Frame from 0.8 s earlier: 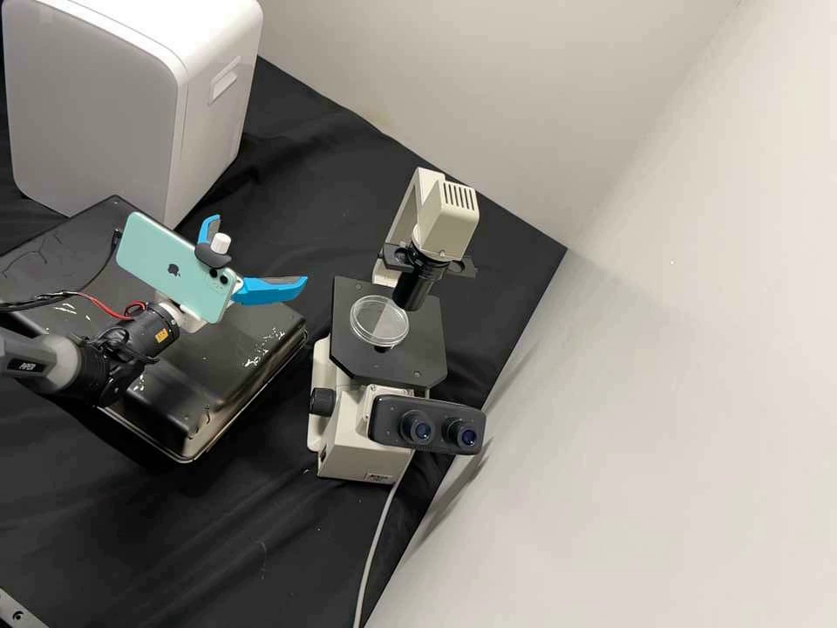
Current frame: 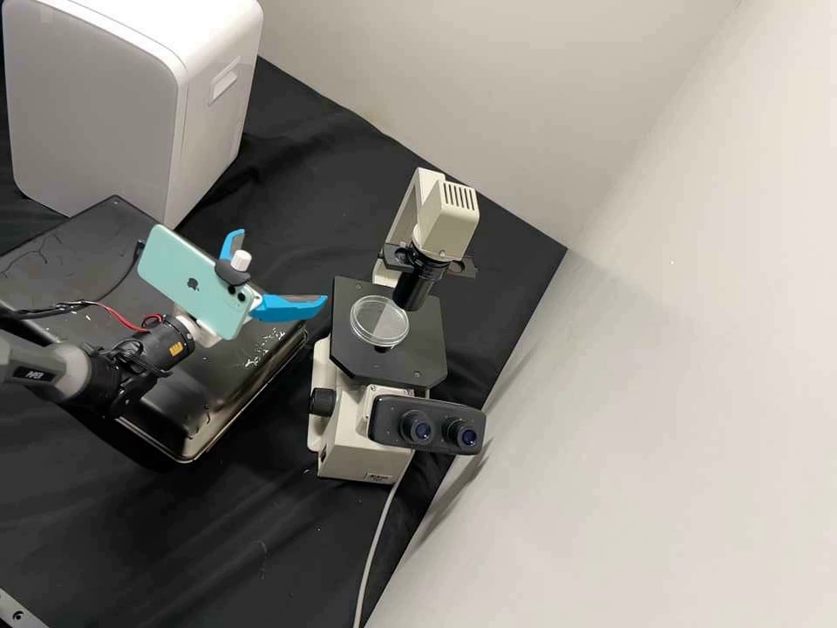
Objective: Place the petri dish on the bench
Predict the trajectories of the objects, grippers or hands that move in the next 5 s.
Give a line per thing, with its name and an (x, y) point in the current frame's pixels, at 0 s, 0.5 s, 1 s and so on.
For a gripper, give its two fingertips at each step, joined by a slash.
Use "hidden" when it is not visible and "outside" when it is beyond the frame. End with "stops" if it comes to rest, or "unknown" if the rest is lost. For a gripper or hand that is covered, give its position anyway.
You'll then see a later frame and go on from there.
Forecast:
clear petri dish: (379, 321) (379, 321) (379, 321) (379, 321) (379, 321) (379, 321) (379, 320) (380, 318) (380, 316) (372, 311) (340, 301)
blue two-finger gripper: (243, 230)/(327, 297) (274, 248)/(352, 320) (305, 265)/(376, 342) (332, 278)/(399, 359) (348, 276)/(414, 354) (360, 273)/(424, 349) (367, 272)/(428, 344) (372, 273)/(426, 337) (375, 273)/(424, 331) (366, 268)/(415, 325) (333, 258)/(384, 312)

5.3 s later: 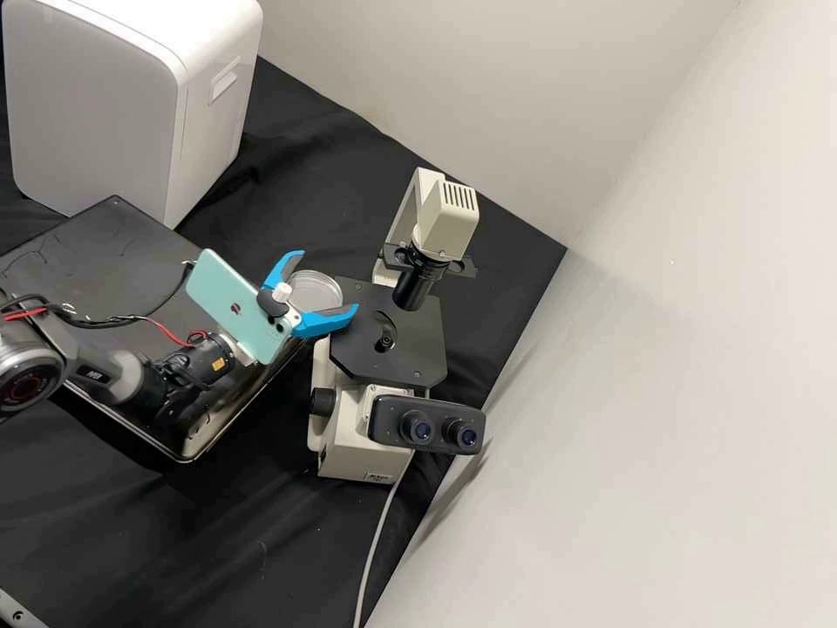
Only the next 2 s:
clear petri dish: (314, 294) (264, 293) (234, 280) (228, 286) (225, 289)
blue two-finger gripper: (303, 251)/(358, 305) (249, 250)/(311, 297) (215, 237)/(281, 279) (207, 244)/(274, 284) (203, 249)/(269, 288)

